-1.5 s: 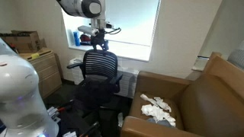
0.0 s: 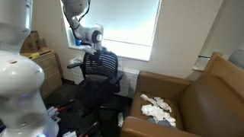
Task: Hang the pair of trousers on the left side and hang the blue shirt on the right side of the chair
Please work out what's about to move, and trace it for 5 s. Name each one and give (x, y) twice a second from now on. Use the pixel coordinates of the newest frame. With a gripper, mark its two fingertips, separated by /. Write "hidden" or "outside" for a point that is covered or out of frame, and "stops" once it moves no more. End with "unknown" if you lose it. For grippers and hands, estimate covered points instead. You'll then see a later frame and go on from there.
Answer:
gripper: (98, 70)/(91, 66) (99, 69)/(92, 65) (99, 69)/(92, 65) (98, 69)/(92, 65) (100, 69)/(94, 65) (100, 77)/(94, 74) (101, 79)/(95, 76) (98, 86)/(92, 82) (99, 86)/(93, 83) (100, 88)/(94, 85) (100, 90)/(95, 87)

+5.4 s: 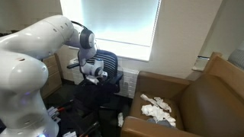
black trousers: (93, 94) (93, 93) (94, 89) (95, 84) (95, 80) (96, 79) (94, 76) (90, 71) (87, 71) (88, 76) (87, 79)
gripper: (99, 90)/(96, 88) (98, 87)/(98, 87) (99, 68)/(98, 67) (96, 46)/(95, 45) (96, 17)/(95, 16) (100, 25)/(99, 25) (91, 2)/(90, 2) outside outside (70, 10)/(69, 9) (60, 21)/(59, 21)

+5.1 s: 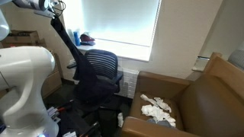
black trousers: (87, 79) (86, 81) (87, 82) (89, 84) stops
gripper: (55, 20)/(54, 19) (50, 32)/(49, 31) (69, 46)/(68, 46) (69, 55)/(68, 55) (70, 55)/(67, 55) (77, 42)/(71, 42) (88, 32)/(81, 31) (91, 32)/(86, 30) (113, 32)/(110, 29) (124, 41)/(122, 37) (129, 43)/(128, 39)

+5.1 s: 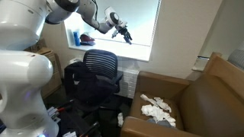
gripper: (131, 44)/(131, 40) (139, 57)/(142, 54) (135, 57)/(139, 54) (145, 75)/(152, 73) (146, 85)/(155, 84) (145, 87)/(153, 87) (142, 97)/(150, 99) (138, 95)/(148, 98) (140, 97)/(150, 99) (142, 97)/(152, 99) (155, 105)/(167, 109)

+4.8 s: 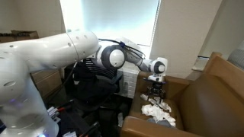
blue shirt: (161, 124) (161, 124) (161, 124) (161, 124) (161, 124) (161, 124) (161, 124) (167, 120) (172, 116) (179, 108) (163, 89)
crumpled white cloth: (157, 113) (157, 113) (157, 113) (157, 113) (157, 113) (157, 113) (157, 113) (158, 114) (159, 114) (161, 115) (162, 116)
gripper: (148, 100)/(159, 103) (159, 113)/(171, 119) (158, 120)/(170, 125) (155, 127)/(168, 132) (149, 126)/(161, 131) (150, 123)/(160, 126) (160, 127)/(164, 128) (166, 118)/(166, 118) (184, 99)/(184, 99) (191, 75)/(191, 75) (173, 54)/(174, 54)

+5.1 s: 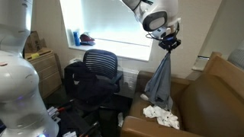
blue shirt: (161, 86) (156, 88) (151, 89) (141, 83) (124, 62) (119, 55) (122, 48) (127, 49) (121, 63) (121, 49) (116, 53)
gripper: (170, 53)/(170, 53) (151, 54)/(151, 54) (151, 59)/(151, 59) (147, 48)/(147, 48) (127, 26)/(127, 26) (120, 21)/(120, 21) (127, 9)/(127, 9) (128, 21)/(128, 21) (122, 37)/(122, 37) (114, 18)/(114, 18) (112, 28)/(112, 28)

